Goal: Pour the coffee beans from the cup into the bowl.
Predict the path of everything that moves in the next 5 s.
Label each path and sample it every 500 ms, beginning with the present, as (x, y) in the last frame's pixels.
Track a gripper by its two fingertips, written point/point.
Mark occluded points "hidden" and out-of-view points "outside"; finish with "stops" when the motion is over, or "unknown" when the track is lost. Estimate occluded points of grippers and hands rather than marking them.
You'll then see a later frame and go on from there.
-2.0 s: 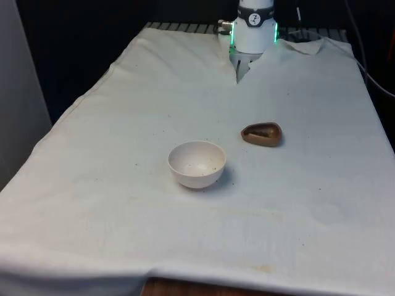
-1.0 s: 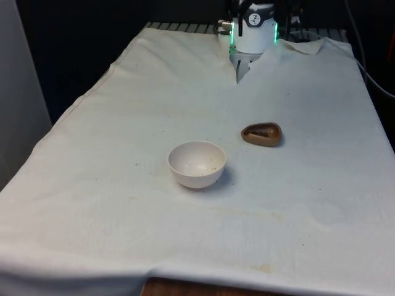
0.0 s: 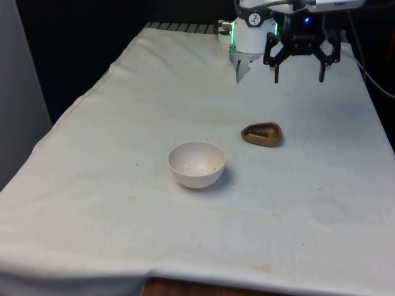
black robot gripper: (276, 83)/(321, 81) (277, 96)/(321, 95) (277, 109)/(321, 108) (278, 116)/(320, 117) (275, 118)/(317, 121) (276, 126)/(318, 129) (273, 126)/(314, 132) (270, 129)/(310, 134) (266, 131)/(305, 136) (264, 133)/(300, 138) (270, 134)/(291, 139)

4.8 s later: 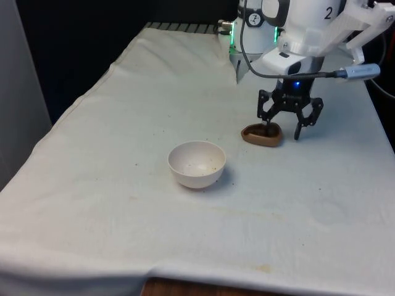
brown wooden cup: (262, 134) (263, 134) (264, 116) (265, 102) (263, 98) (261, 95) (259, 91) (254, 92) (246, 95) (228, 103) (220, 112)
coffee beans: (261, 134) (262, 133) (263, 115) hidden hidden hidden hidden hidden hidden hidden hidden
black robot gripper: (266, 134)/(296, 139) (277, 134)/(284, 138) (279, 118)/(286, 121) (281, 106)/(289, 109) (281, 102)/(289, 105) (280, 99)/(288, 101) (279, 95)/(288, 97) (274, 96)/(283, 98) (265, 98)/(274, 99) (247, 106)/(256, 107) (238, 114)/(247, 114)

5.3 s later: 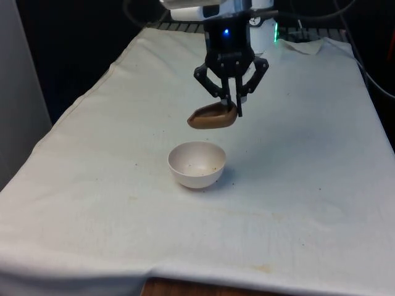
brown wooden cup: (213, 116) (204, 120) (196, 129) (190, 130) (191, 132) (192, 133) (193, 134) (194, 134) (196, 134) (197, 134) (198, 129)
black robot gripper: (231, 117)/(241, 117) (221, 120)/(231, 119) (212, 128)/(222, 127) (206, 128)/(216, 126) (206, 127)/(215, 125) (206, 127)/(215, 124) (206, 126)/(214, 122) (206, 124)/(214, 120) (206, 122)/(214, 118) (207, 120)/(214, 116) (207, 114)/(213, 109)

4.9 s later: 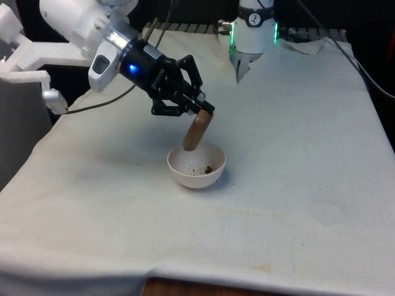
brown wooden cup: (198, 130) (199, 125) (198, 119) (199, 114) (199, 108) (197, 103) (195, 99) (196, 100) (199, 103) (203, 103) (206, 98)
coffee beans: (208, 170) (208, 171) (186, 157) (195, 165) (201, 171) stops
black robot gripper: (207, 115)/(214, 110) (207, 109)/(212, 104) (205, 102)/(210, 96) (204, 95)/(209, 90) (202, 88)/(207, 83) (199, 83)/(204, 77) (197, 79)/(202, 73) (198, 80)/(203, 74) (202, 83)/(207, 78) (206, 84)/(211, 79) (211, 79)/(216, 74)

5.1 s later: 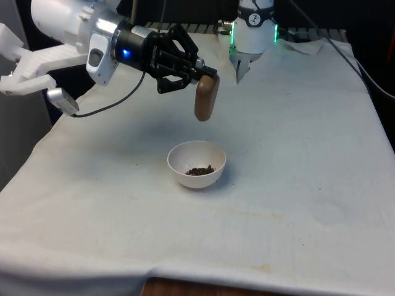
brown wooden cup: (207, 97) (211, 89) (212, 87) (210, 91) (209, 94) (211, 99) (214, 101) (218, 103) (223, 105) (227, 106) (230, 107)
black robot gripper: (212, 78)/(217, 73) (217, 70)/(222, 65) (219, 68)/(224, 63) (218, 73)/(223, 69) (217, 78)/(222, 73) (220, 83)/(226, 79) (223, 86)/(230, 82) (228, 90)/(234, 86) (233, 92)/(239, 89) (238, 94)/(244, 92) (241, 97)/(248, 94)

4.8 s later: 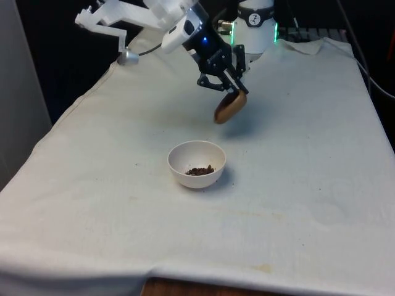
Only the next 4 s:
brown wooden cup: (230, 107) (231, 108) (230, 111) (228, 114) (226, 116) (223, 117) (222, 118) (223, 122) (225, 127)
black robot gripper: (241, 96)/(248, 93) (242, 98)/(249, 96) (241, 101)/(248, 100) (240, 105)/(247, 104) (238, 108)/(245, 107) (235, 110)/(242, 110) (234, 112)/(241, 113) (236, 116)/(241, 117) (235, 120)/(244, 120)

